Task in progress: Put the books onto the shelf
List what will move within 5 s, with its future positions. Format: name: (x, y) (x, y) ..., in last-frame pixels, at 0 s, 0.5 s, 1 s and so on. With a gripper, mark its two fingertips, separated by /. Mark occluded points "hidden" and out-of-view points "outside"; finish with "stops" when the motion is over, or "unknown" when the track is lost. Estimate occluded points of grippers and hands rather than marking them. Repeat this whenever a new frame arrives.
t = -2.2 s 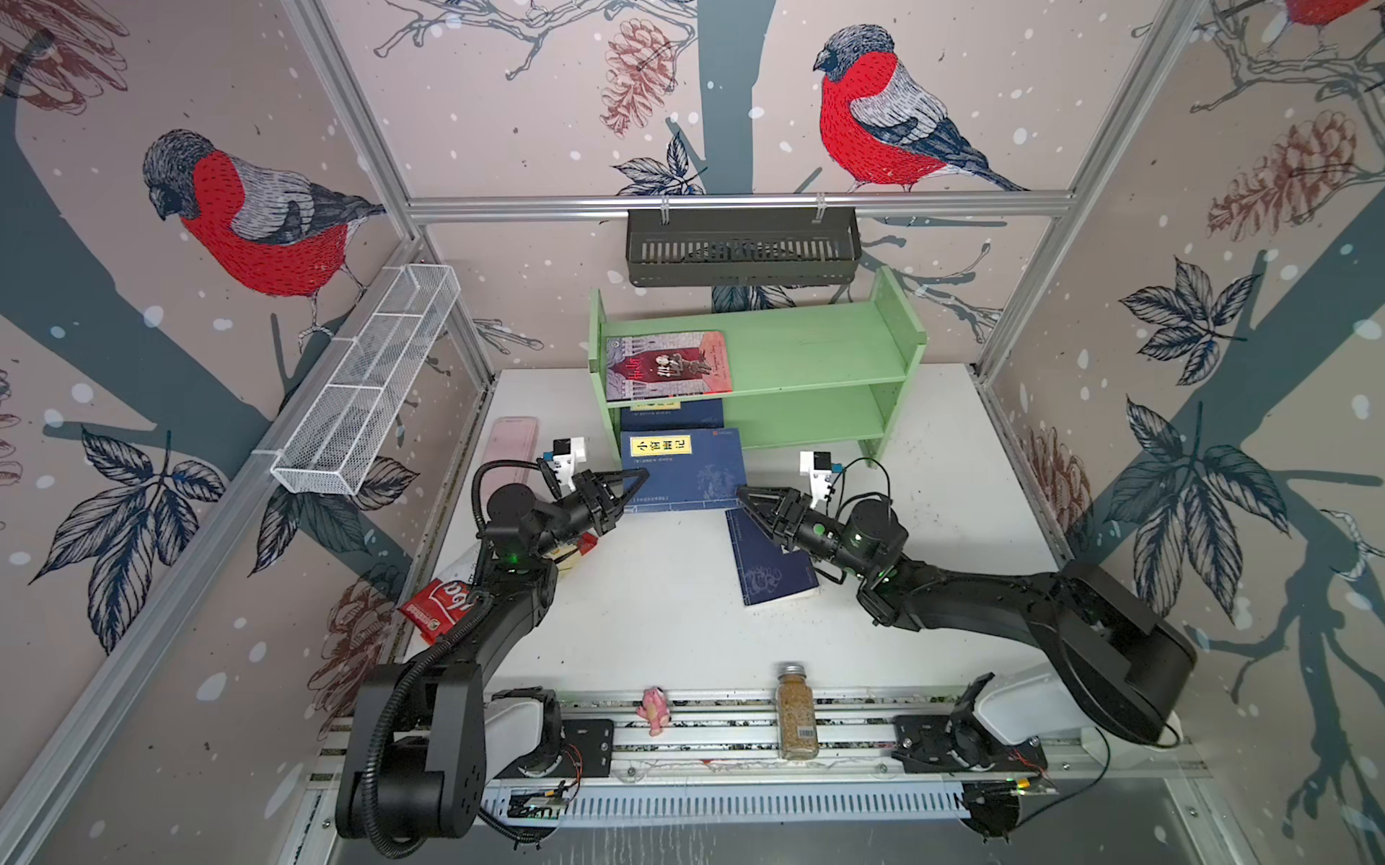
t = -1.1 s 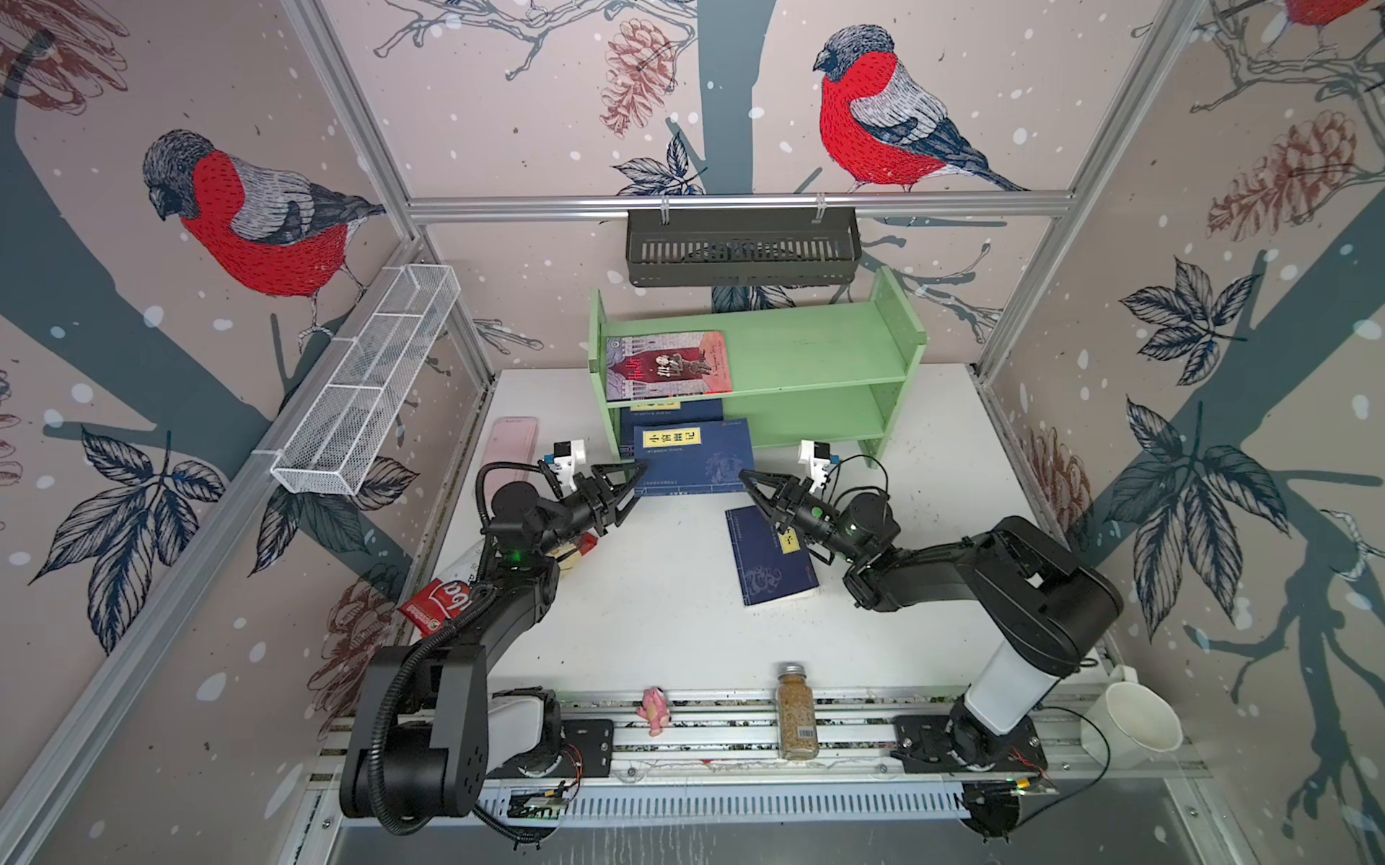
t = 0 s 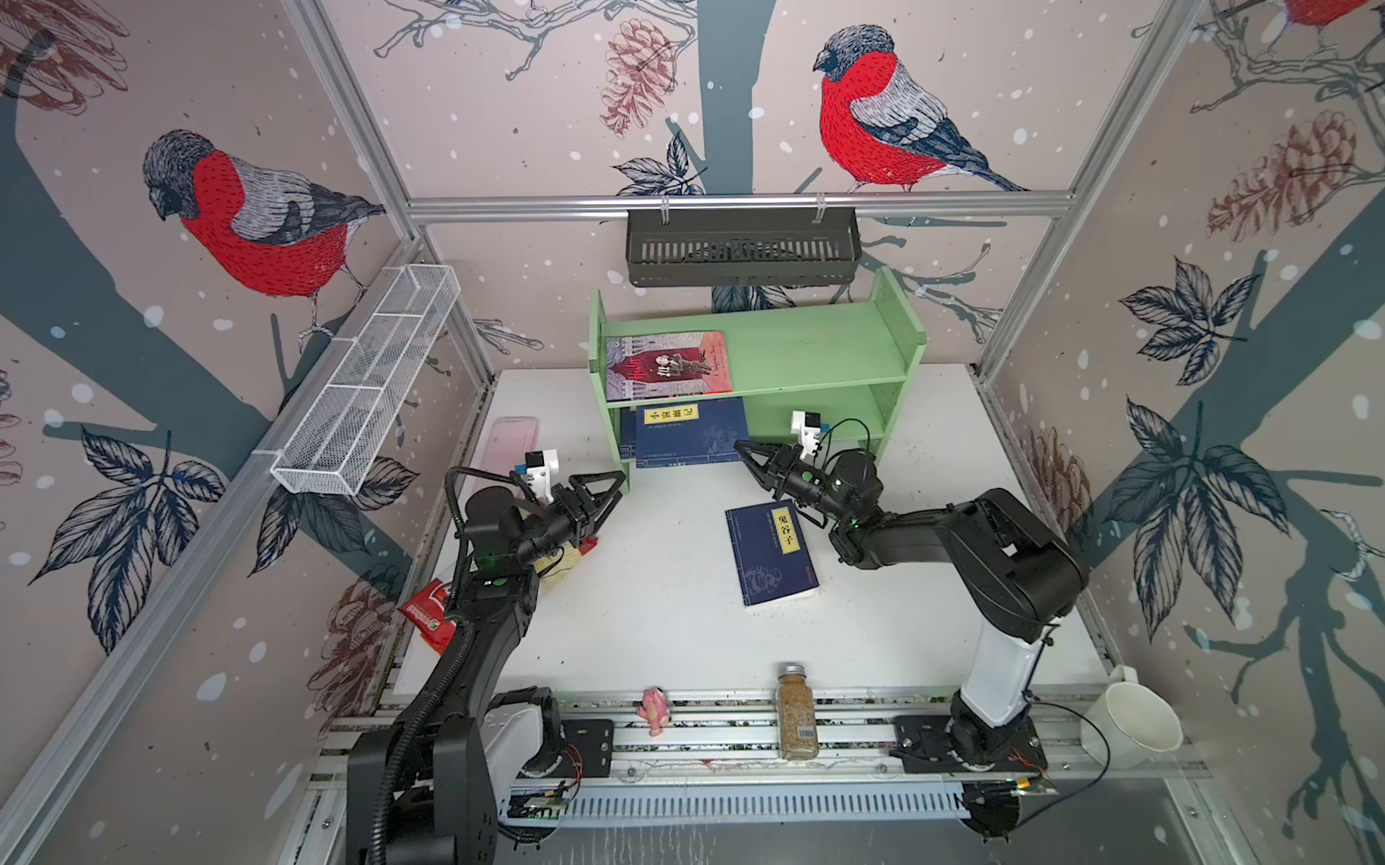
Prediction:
robot's right gripper: (736, 444)/(736, 447) (726, 429)/(726, 431) (717, 424)/(717, 426) (716, 426)/(717, 428) (715, 430)/(715, 433) (717, 427)/(718, 429) stops

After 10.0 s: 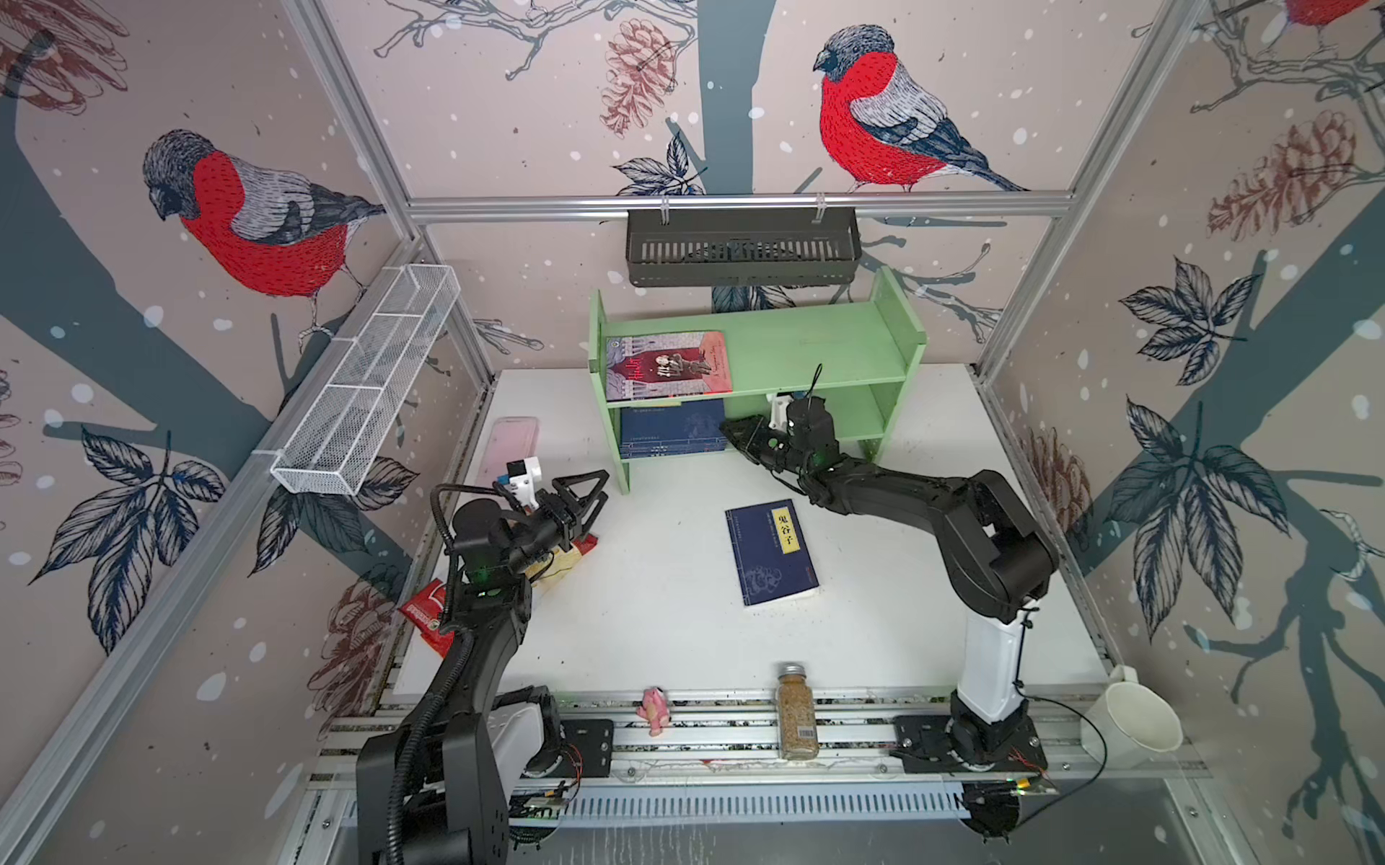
robot's left gripper: (605, 493)/(606, 474) (605, 493)/(606, 475) (605, 493)/(605, 474) (605, 493)/(605, 474) (604, 493)/(605, 475) (603, 491)/(604, 473) (600, 495)/(607, 478) (643, 522)/(659, 506) (681, 556)/(709, 546) (695, 571)/(724, 561) (711, 570)/(735, 558)
robot's right gripper: (720, 426)/(726, 431) (727, 416)/(734, 421) (728, 423)/(731, 425) (725, 424)/(727, 425) (724, 424)/(725, 425) (733, 422)/(740, 427) (761, 447)/(773, 455) (786, 513)/(807, 522) (799, 551)/(827, 560) (791, 550)/(818, 556) (757, 553)/(778, 554)

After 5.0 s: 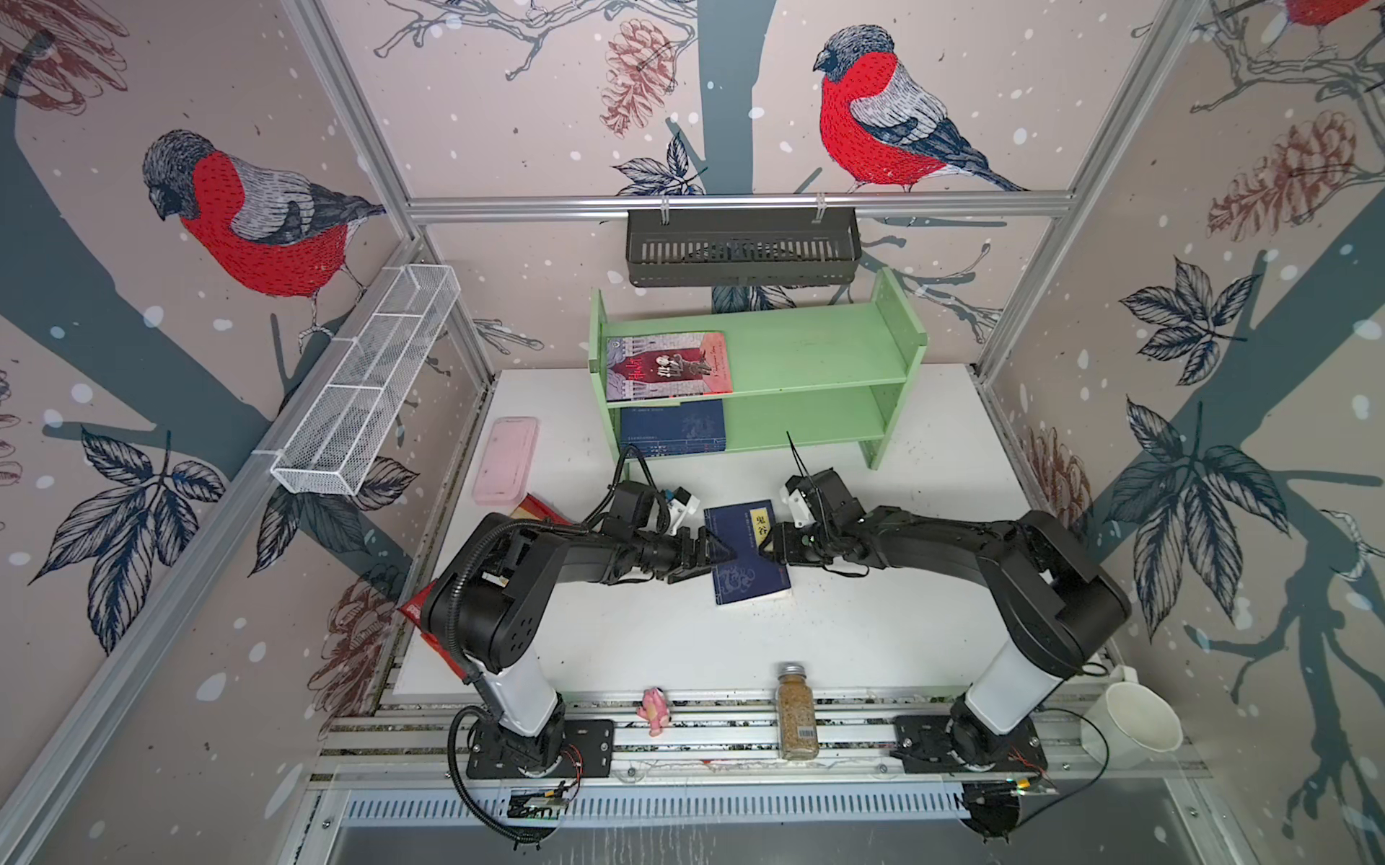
navy book with yellow label: (747, 551) (737, 555) (733, 564) (738, 559) (736, 554) (728, 556) (721, 556) (719, 544) (708, 524) (686, 496) (676, 487)
robot's left gripper: (710, 570)/(735, 558) (701, 572)/(726, 557) (693, 570)/(717, 555) (681, 564)/(707, 549) (686, 570)/(703, 553) (695, 559)/(705, 547) (700, 548)/(702, 546) (702, 524)/(703, 523) (683, 505)/(684, 504) (660, 486)/(661, 484) (654, 477)/(654, 474)
robot's right gripper: (760, 552)/(781, 554) (745, 556)/(766, 556) (756, 571)/(762, 572) (763, 565)/(765, 566) (761, 557)/(763, 558) (752, 559)/(754, 559) (746, 564)/(747, 564) (755, 537)/(769, 542) (770, 529)/(785, 540) (719, 556)/(733, 569) (704, 530)/(714, 546)

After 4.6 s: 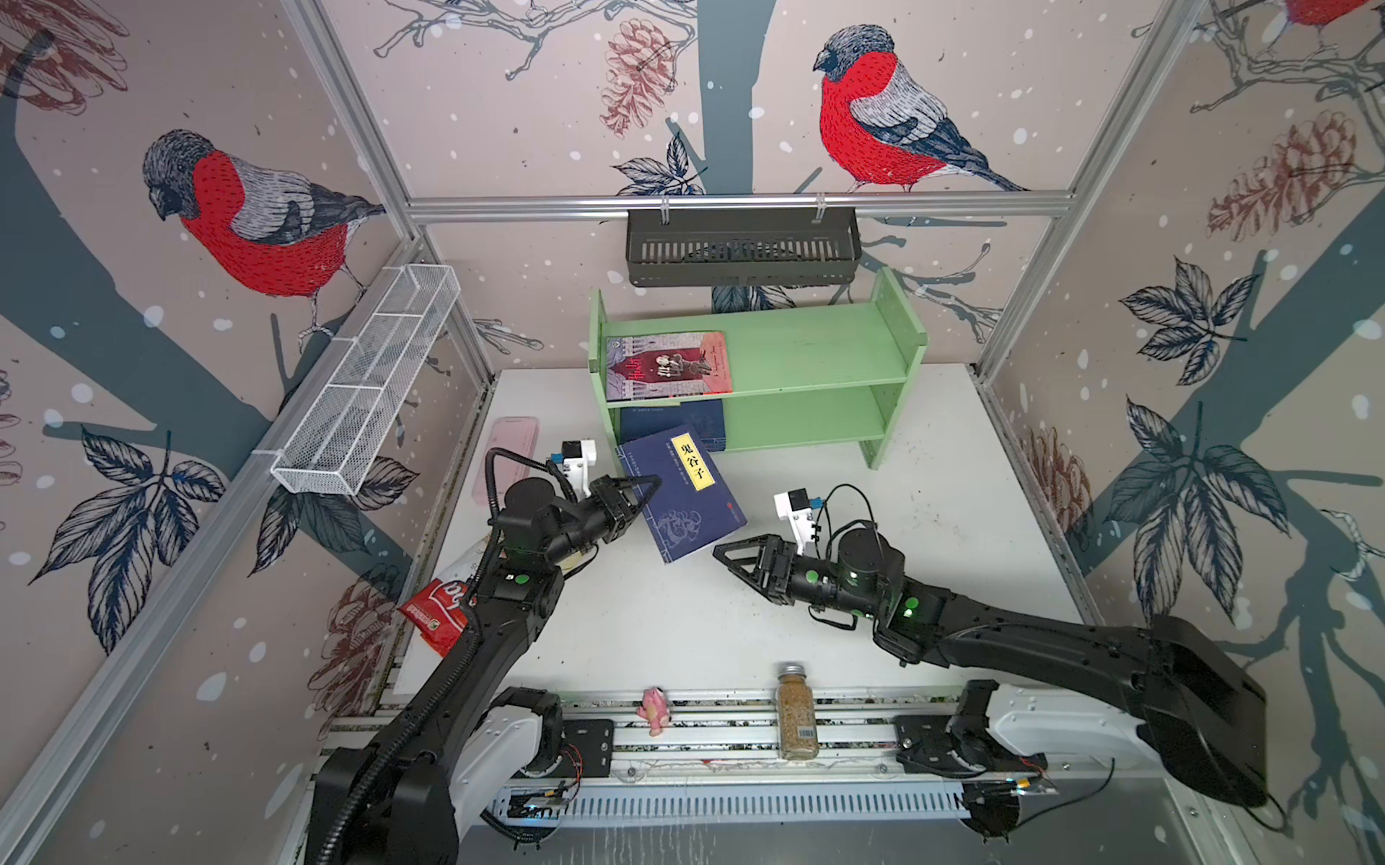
navy book with yellow label: (682, 491) (675, 487) (673, 487) (682, 495) (689, 507) (693, 522) (693, 513) (689, 489) (686, 491) (695, 495) (687, 503)
robot's left gripper: (658, 482)/(659, 480) (653, 477)/(654, 474) (651, 480)/(651, 478) (649, 486)/(649, 483) (646, 510)/(652, 494) (657, 507)/(659, 500) (656, 500)/(657, 498) (647, 467)/(647, 465) (642, 483)/(643, 476) stops
robot's right gripper: (716, 550)/(729, 564) (703, 523)/(710, 541) (708, 507)/(711, 523) (707, 504)/(707, 505) (731, 504)/(731, 505) (735, 519)/(736, 520) (736, 512)/(741, 519) (712, 523)/(719, 527) (727, 516)/(728, 517) stops

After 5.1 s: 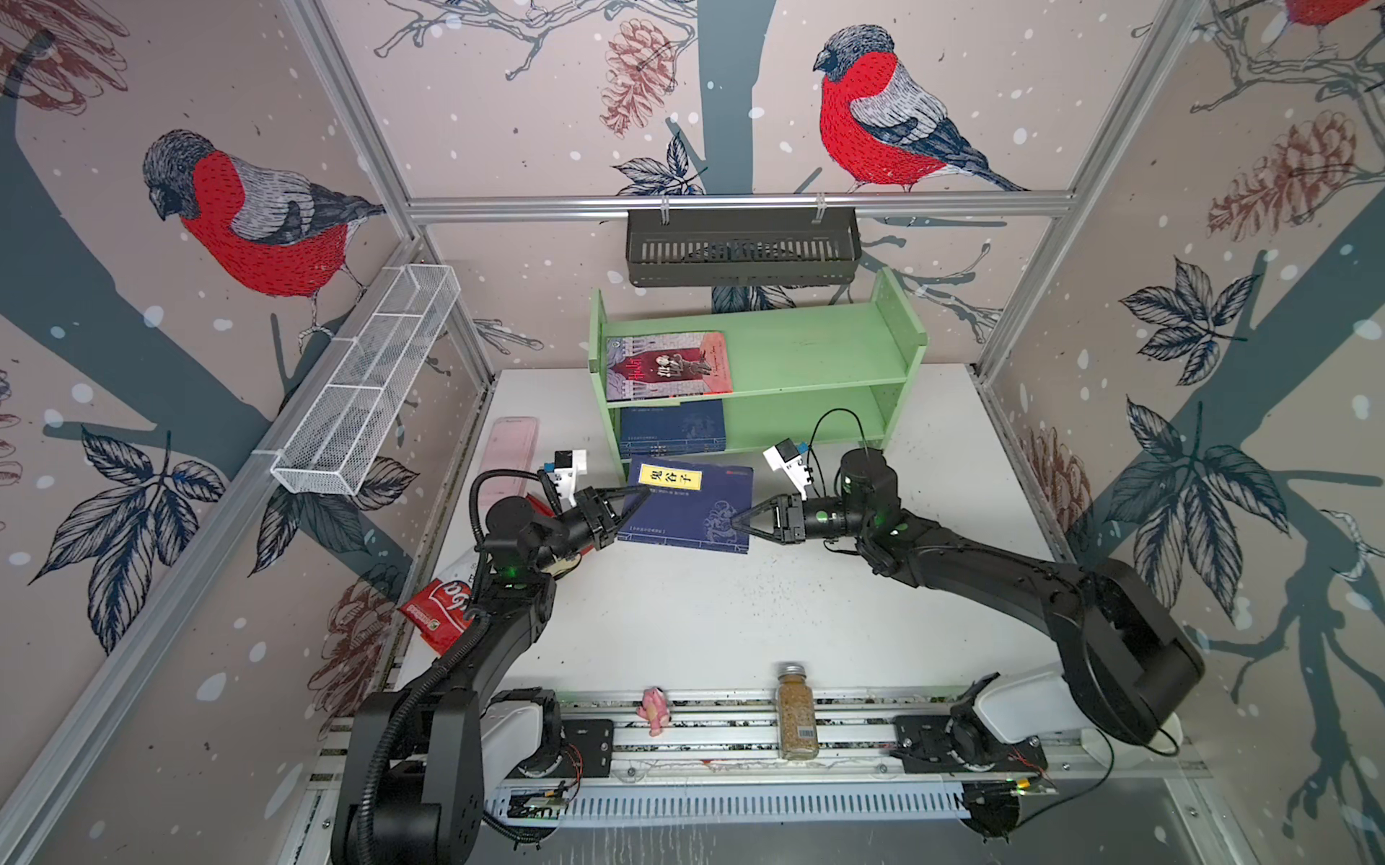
navy book with yellow label: (686, 504) (683, 486) (695, 469) (698, 448) (694, 434) (686, 426) stops
robot's left gripper: (648, 492)/(648, 490) (645, 480)/(645, 477) (617, 498)/(624, 479) stops
robot's right gripper: (732, 523)/(734, 524) (731, 513)/(731, 513) (739, 493)/(739, 494) (741, 470)/(741, 471) (735, 453)/(735, 455) (729, 445)/(730, 446) (728, 436)/(729, 444) (740, 439)/(743, 448) (732, 454)/(737, 465) (727, 452)/(731, 461) (728, 446)/(729, 449)

